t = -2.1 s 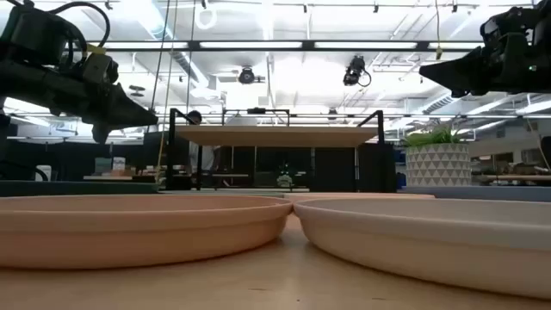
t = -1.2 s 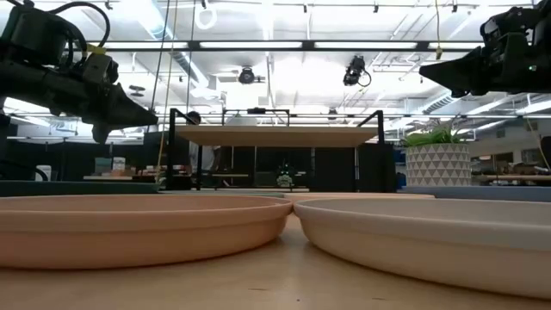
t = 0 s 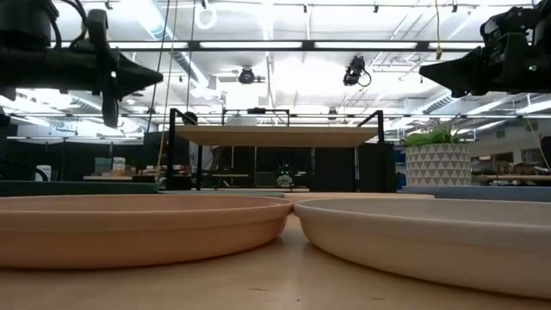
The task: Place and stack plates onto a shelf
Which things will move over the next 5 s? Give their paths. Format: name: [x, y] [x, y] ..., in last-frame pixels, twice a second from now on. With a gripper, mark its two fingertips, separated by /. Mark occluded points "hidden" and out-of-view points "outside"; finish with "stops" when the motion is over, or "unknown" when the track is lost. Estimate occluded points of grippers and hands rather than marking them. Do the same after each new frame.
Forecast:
robot's left gripper: [163, 78]/[163, 76] [155, 42]/[154, 40] outside outside outside outside outside outside stops
robot's right gripper: [419, 72]/[418, 72] [419, 63]/[419, 64] [458, 20]/[458, 21] outside [423, 53]/[423, 53] [457, 111]/[457, 111] [496, 145]/[486, 150] [488, 184]/[473, 180] [508, 194]/[492, 190] [508, 180]/[489, 178] [525, 210]/[517, 208]

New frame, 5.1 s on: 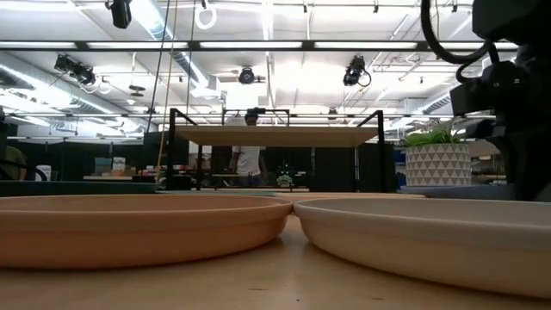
blue plate: [487, 202] [467, 105] [396, 66] [335, 94] [321, 115] stops
dark green plate: [65, 197] [65, 197] [65, 197] [65, 197] [65, 197] [65, 197] [65, 197] [65, 197] [65, 197] [65, 197] [94, 72]
robot's left gripper: outside outside outside outside outside outside outside [13, 131]/outside [44, 192]/[30, 191] [23, 212]/[21, 213] outside
robot's right gripper: [523, 207]/[521, 207] [503, 89]/[502, 89] [406, 30]/[406, 31] [333, 88]/[333, 88] [329, 111]/[329, 111] [341, 95]/[340, 96] [364, 34]/[365, 43] [367, 36]/[367, 42] [361, 32]/[361, 38] stops

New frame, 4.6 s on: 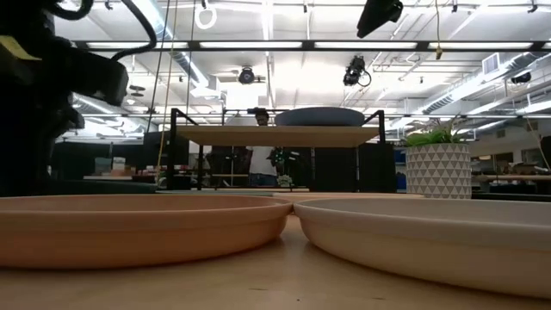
dark green plate: [65, 197] [102, 41] [291, 12] [313, 69] [320, 104] [319, 112] stops
light green plate: [214, 201] [214, 201] [214, 201] [214, 201] [214, 201] [214, 201] [214, 201] [213, 201] [206, 201] [217, 73] [211, 65]
robot's left gripper: [17, 197]/[15, 197] outside outside [318, 70]/[318, 70] [314, 84]/[316, 85] [284, 18]/[280, 4] [247, 97]/[239, 86] [208, 184]/[202, 185] [187, 204]/[185, 204] [188, 28]/[187, 26] [212, 30]/[212, 30]
robot's right gripper: [359, 31]/[359, 37] [360, 27]/[360, 33] outside/[381, 3] outside outside/[379, 0] outside/[380, 1] outside/[380, 0] outside/[376, 4] outside/[372, 6] outside/[371, 5] outside/[367, 0]

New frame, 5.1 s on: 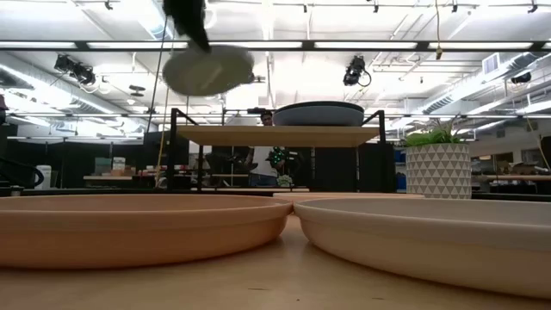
light green plate: [208, 71] [220, 111] [237, 110] [219, 111] [228, 119] stops
robot's left gripper: [209, 53]/[209, 53] [213, 103]/[213, 103] [231, 100]/[231, 100] [211, 102]/[211, 102] [221, 116]/[221, 116] [229, 113]/[228, 112] [210, 24]/[205, 7] outside outside outside outside

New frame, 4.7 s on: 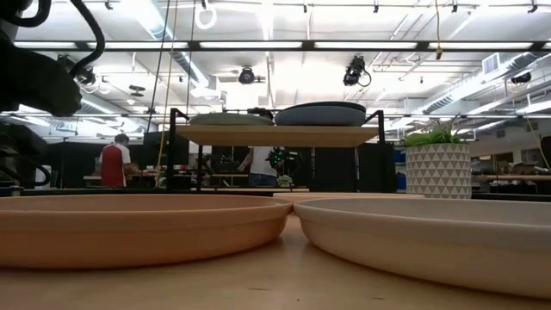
red plate: hidden hidden hidden [318, 70] [320, 90] [321, 107] stops
pale peach plate: [349, 204] [349, 204] [349, 204] [349, 204] [349, 204] [349, 204] [349, 204] [349, 204] [346, 203] [309, 195] [271, 139]
orange plate: [131, 230] [146, 227] [162, 225] [171, 223] stops
cream plate: [443, 240] [450, 239] [457, 238] stops
robot's left gripper: outside outside [247, 55]/[247, 54] [294, 78]/[295, 77] [284, 102]/[287, 101] [299, 45]/[301, 36] [320, 72]/[313, 64] [302, 160]/[293, 160] [298, 194]/[286, 197] [275, 190]/[274, 190] outside

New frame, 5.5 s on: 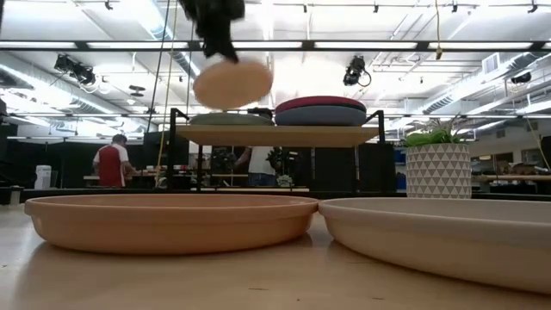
pale peach plate: [232, 84] [230, 109] [231, 115] [231, 115] [231, 115] [231, 115] hidden hidden hidden [231, 115] [231, 115]
orange plate: [171, 223] [171, 223] [171, 223] [171, 223] [171, 223] [183, 182] [213, 80] [227, 36] [232, 31] [234, 44] [233, 86]
robot's left gripper: [237, 61]/[237, 61] [228, 96]/[227, 96] [233, 62]/[229, 50] [193, 65]/[178, 45] [53, 95]/outside [59, 235]/outside [47, 141]/[42, 140] outside outside [229, 24]/[229, 23] [227, 72]/[227, 71]

